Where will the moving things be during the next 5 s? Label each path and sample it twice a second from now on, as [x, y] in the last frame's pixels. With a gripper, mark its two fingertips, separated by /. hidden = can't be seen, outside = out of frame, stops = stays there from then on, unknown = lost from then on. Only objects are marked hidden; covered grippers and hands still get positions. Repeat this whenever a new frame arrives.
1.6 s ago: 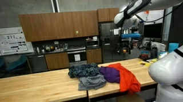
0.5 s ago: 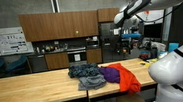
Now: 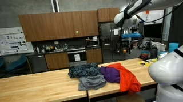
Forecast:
gripper: [129, 55]/[120, 56] [126, 54]/[117, 54] [122, 52]/[114, 51] [123, 49]/[116, 48] [121, 46]/[114, 45] [118, 50]/[112, 50] [119, 58]/[112, 58] [119, 61]/[113, 61] stops

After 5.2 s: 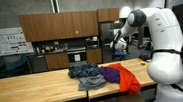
gripper: [120, 61]/[114, 61] [120, 61]/[114, 61] [120, 61]/[114, 61] [121, 58]/[115, 58] [118, 56]/[112, 56] [116, 59]/[111, 59] [116, 63]/[111, 62] [117, 65]/[111, 64] stops

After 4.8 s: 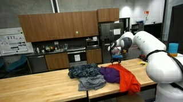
orange-red garment: [126, 78] [126, 78] [126, 78] [126, 78] [126, 77] [125, 76] [124, 74] [122, 72] [122, 71] [123, 72] [124, 72]
gripper: [119, 65]/[113, 65] [117, 66]/[111, 66] [117, 67]/[111, 67] [115, 66]/[113, 66] [114, 66]/[114, 66] [113, 63]/[113, 63] [112, 60]/[112, 60] [113, 58]/[112, 58] [113, 57]/[113, 57] [114, 57]/[113, 57] [118, 59]/[118, 59]

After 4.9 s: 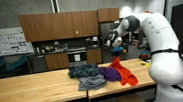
orange-red garment: [124, 72] [124, 73] [125, 73] [126, 73] [128, 73] [128, 73] [128, 74] [128, 73] [126, 73] [126, 75] [126, 75]
gripper: [118, 58]/[117, 59] [123, 59]/[122, 59] [124, 60]/[124, 60] [127, 61]/[126, 61] [132, 60]/[131, 60] [129, 61]/[128, 61] [127, 61]/[126, 61] [127, 61]/[126, 61] [118, 58]/[117, 59] [113, 58]/[113, 58] [122, 60]/[121, 60]

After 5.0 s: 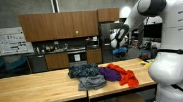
gripper: [122, 60]/[121, 60] [122, 57]/[117, 58] [116, 59]/[110, 59] [118, 59]/[113, 60] [118, 60]/[113, 60] [116, 61]/[111, 61] [115, 61]/[109, 62] [115, 62]/[109, 62] [117, 64]/[111, 64] [114, 63]/[109, 63] [114, 63]/[108, 63]

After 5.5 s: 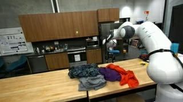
gripper: [113, 63]/[108, 63] [112, 63]/[107, 63] [112, 63]/[107, 63] [111, 64]/[108, 64] [113, 63]/[107, 63] [112, 63]/[108, 63] [112, 63]/[108, 64] [112, 64]/[108, 64] [110, 65]/[110, 65] [110, 64]/[110, 64] [112, 61]/[112, 61]

